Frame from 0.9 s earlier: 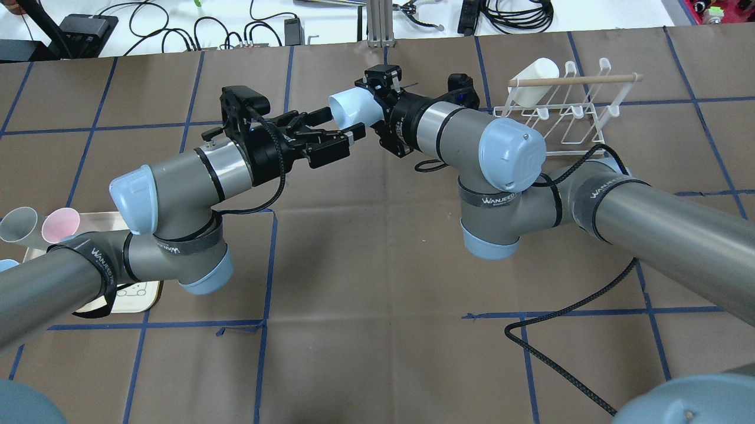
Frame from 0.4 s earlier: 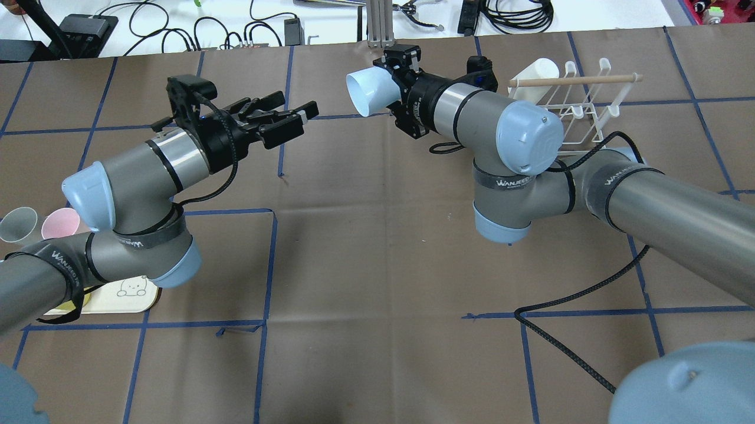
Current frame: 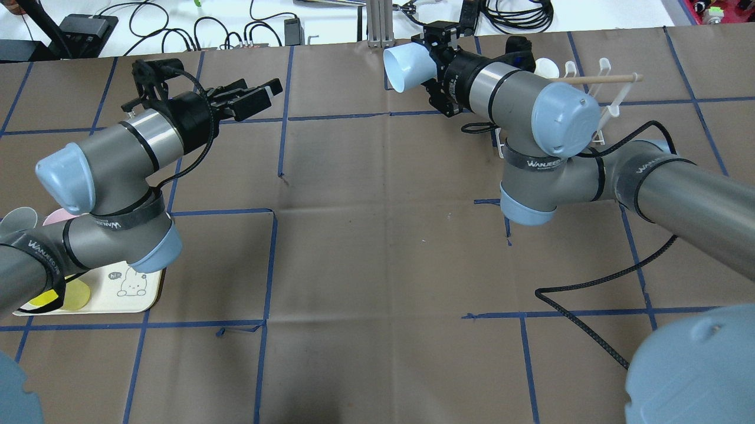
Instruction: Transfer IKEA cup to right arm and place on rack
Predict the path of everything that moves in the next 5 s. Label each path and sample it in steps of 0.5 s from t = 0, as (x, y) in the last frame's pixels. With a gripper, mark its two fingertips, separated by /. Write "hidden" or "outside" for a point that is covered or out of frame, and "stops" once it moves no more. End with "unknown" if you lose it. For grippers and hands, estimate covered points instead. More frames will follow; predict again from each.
light blue cup: (409, 67) (462, 51) (556, 29) hidden hidden (615, 19) (609, 33) (606, 42) (604, 56) (598, 79) (598, 79)
robot's left gripper: (249, 83)/(280, 83) (236, 70)/(270, 60) (244, 84)/(287, 76) (222, 111)/(271, 105) (193, 122)/(246, 114) (186, 127)/(241, 121) (188, 132)/(244, 126) (185, 133)/(241, 128) (181, 132)/(238, 126) (179, 131)/(237, 126) (182, 141)/(239, 135)
robot's right gripper: (416, 40)/(419, 76) (462, 20)/(477, 48) (544, 5)/(577, 5) outside outside (595, 9)/(627, 1) (588, 26)/(619, 18) (586, 33)/(617, 26) (586, 38)/(617, 31) (583, 39)/(624, 32) (594, 15)/(639, 6)

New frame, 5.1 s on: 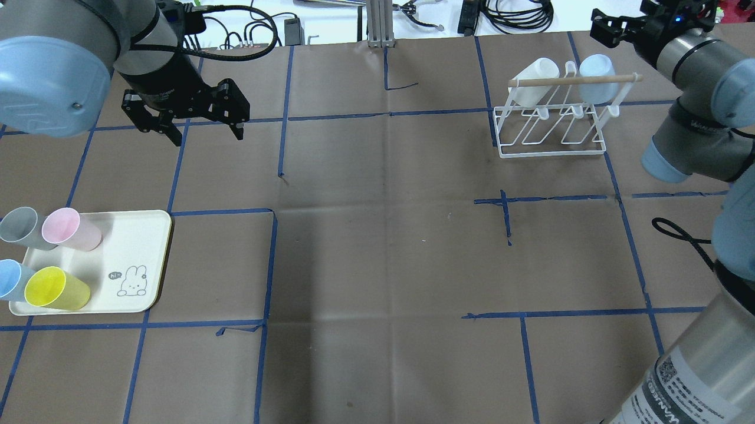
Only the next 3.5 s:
robot's right gripper: (596, 12)/(641, 3) (610, 1)/outside (591, 58)/(638, 63) (534, 115)/(581, 121) (501, 163)/(552, 162) (506, 173)/(565, 167) (514, 176)/(578, 170) (512, 175)/(575, 169)

